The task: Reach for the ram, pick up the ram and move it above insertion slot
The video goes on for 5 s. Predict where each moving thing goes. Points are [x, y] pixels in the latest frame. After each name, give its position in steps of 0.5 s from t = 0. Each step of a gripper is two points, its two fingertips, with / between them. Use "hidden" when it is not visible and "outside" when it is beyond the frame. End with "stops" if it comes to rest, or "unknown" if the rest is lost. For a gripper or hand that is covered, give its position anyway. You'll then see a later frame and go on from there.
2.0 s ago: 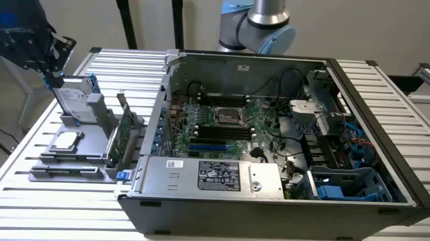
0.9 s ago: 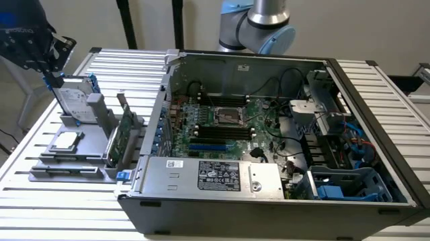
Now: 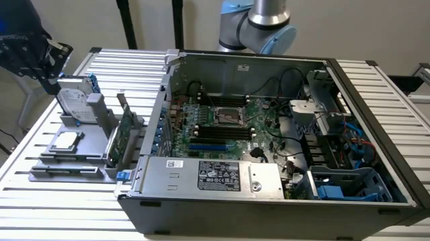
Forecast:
gripper: [57, 92]/[57, 92] [53, 102]/[52, 102] [48, 113]/[48, 113] [43, 123]/[43, 123] stops

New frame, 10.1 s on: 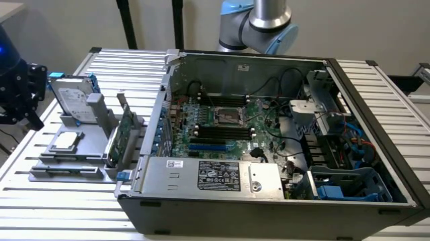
gripper: [39, 128]/[38, 129] [39, 129]/[39, 129] [39, 130]/[39, 130] [40, 131]/[39, 131] [40, 132]/[40, 132] [39, 131]/[39, 132] [38, 131]/[38, 132] [38, 131]/[38, 132] [40, 128]/[37, 135] [41, 124]/[35, 139] [44, 125]/[36, 143]

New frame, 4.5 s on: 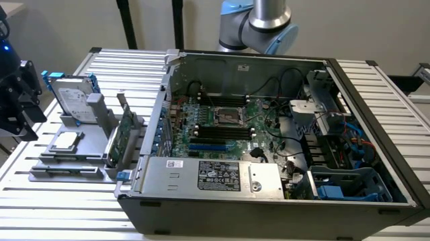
gripper: [41, 124]/[35, 139] [44, 125]/[36, 143] [47, 129]/[39, 146] [49, 132]/[41, 149] [51, 135]/[43, 152] [53, 138]/[45, 155] [55, 141]/[46, 158] [56, 144]/[48, 161] [58, 146]/[50, 163] [60, 149]/[52, 166] [62, 152]/[54, 168]

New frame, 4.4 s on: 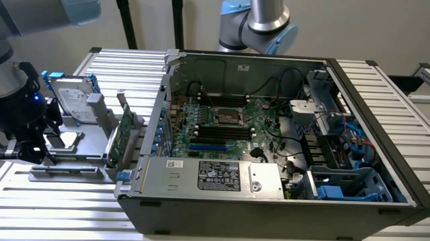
gripper: [60, 149]/[52, 165] [62, 151]/[54, 168] [63, 154]/[56, 170] [65, 156]/[58, 173] [67, 159]/[60, 175] [69, 161]/[62, 177] [70, 163]/[63, 179] stops

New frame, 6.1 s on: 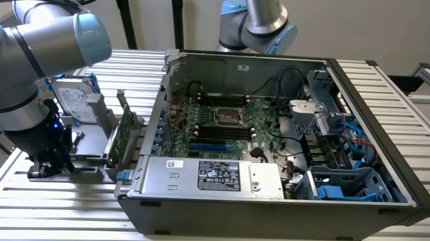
green RAM stick: [65, 171] [65, 171] [65, 171] [65, 170] [63, 168] [62, 166] [60, 164] [56, 160] [56, 154] [58, 147] [63, 141]
gripper: [70, 172]/[68, 175] [69, 172]/[68, 174] [69, 172]/[68, 174] [69, 172]/[68, 173] [68, 171]/[67, 173] [67, 170]/[66, 171] [65, 167]/[64, 168] [61, 162]/[60, 163] [59, 155]/[58, 157] [62, 149]/[61, 150] [68, 142]/[67, 143]

